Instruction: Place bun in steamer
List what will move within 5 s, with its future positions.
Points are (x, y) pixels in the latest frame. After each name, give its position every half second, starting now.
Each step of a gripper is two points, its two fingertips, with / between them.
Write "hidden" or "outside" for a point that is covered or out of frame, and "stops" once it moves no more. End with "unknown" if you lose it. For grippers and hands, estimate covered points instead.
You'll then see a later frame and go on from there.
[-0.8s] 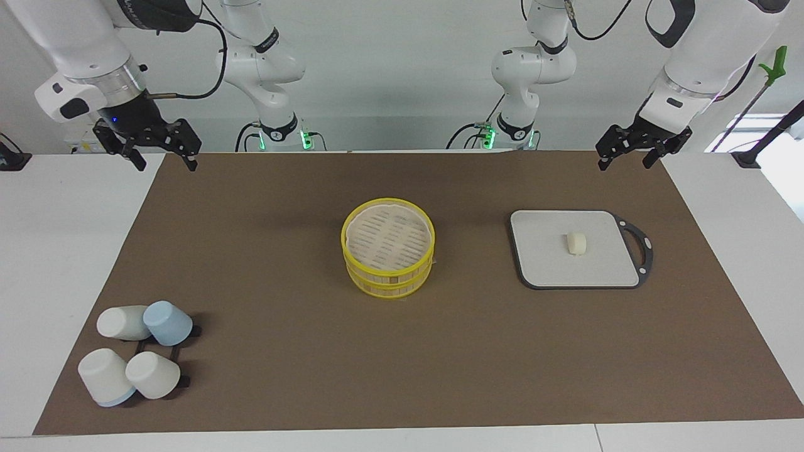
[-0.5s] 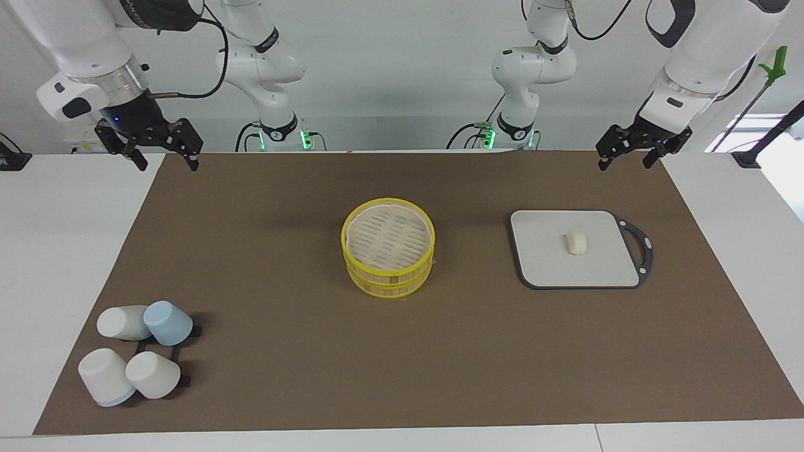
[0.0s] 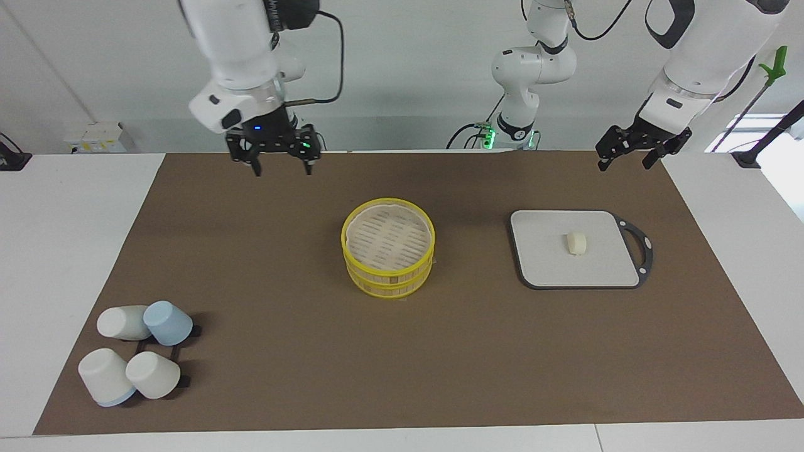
yellow-rimmed bamboo steamer lid: (388, 240) (388, 240) (388, 240) (388, 240) (388, 240) (387, 240) (305, 233) (203, 238) (189, 237) (192, 236) (265, 226)
small white bun: (577, 244) (577, 244) (577, 244) (577, 244) (581, 244) (592, 232) (538, 210) (433, 216) (403, 238) (397, 247) (397, 247)
robot's left gripper: (604, 168)/(645, 165) (583, 211)/(619, 210) (561, 239)/(594, 239) (566, 244)/(585, 244) (574, 244)/(582, 244) (588, 218)/(597, 217) (531, 203)/(540, 200) (423, 216)/(431, 214) (391, 244)/(399, 241) (386, 252)/(408, 244) (429, 239)/(461, 225)
robot's right gripper: (263, 174)/(309, 173) (407, 206)/(448, 207) (409, 227)/(446, 226) (414, 227)/(448, 224) (424, 231)/(441, 230) (428, 233)/(431, 233) (361, 220)/(365, 220) (254, 226)/(258, 225) (244, 221)/(248, 220) (247, 222)/(251, 221) (273, 226)/(278, 225)

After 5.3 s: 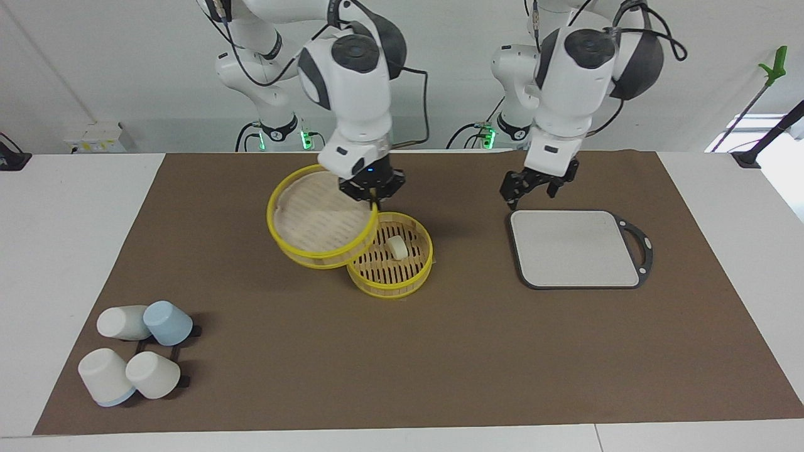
yellow-rimmed bamboo steamer lid: (323, 217) (392, 223) (384, 233) (387, 238) stops
robot's left gripper: (515, 208)/(551, 196) (586, 183)/(626, 176) (586, 166)/(626, 160) (587, 166)/(626, 161) (582, 170)/(622, 166) (584, 171)/(624, 166) (587, 171)/(628, 168) stops
robot's right gripper: (377, 209)/(381, 208) (432, 231)/(436, 231) (426, 235)/(430, 235) (431, 238)/(434, 238) (432, 241)/(435, 241) (411, 238)/(443, 236) (291, 179)/(335, 186) (219, 142)/(266, 144) (209, 156)/(255, 155) (211, 158)/(257, 156) (195, 157)/(242, 156)

